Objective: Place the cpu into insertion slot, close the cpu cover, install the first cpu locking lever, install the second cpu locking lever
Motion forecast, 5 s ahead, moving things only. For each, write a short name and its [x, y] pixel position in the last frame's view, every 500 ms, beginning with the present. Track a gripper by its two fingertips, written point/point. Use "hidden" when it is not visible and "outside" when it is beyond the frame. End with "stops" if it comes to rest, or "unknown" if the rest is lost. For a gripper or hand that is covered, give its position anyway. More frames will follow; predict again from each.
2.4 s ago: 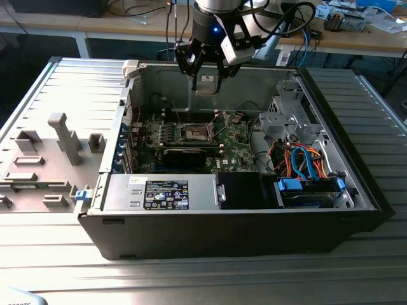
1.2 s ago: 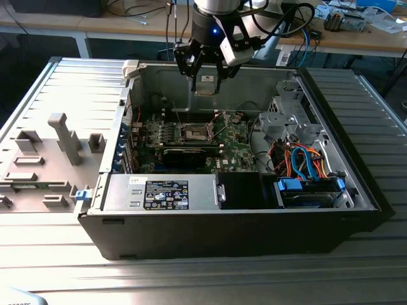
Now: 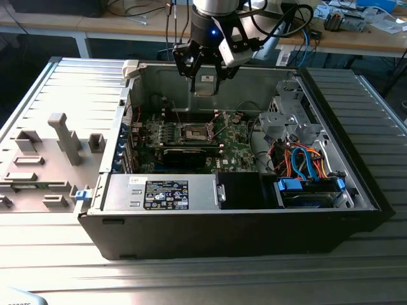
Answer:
gripper: [214, 92]/[194, 91] [213, 92]/[194, 91] [212, 93]/[192, 92] [212, 94]/[192, 93] [211, 96]/[192, 95] [211, 96]/[192, 95] stops

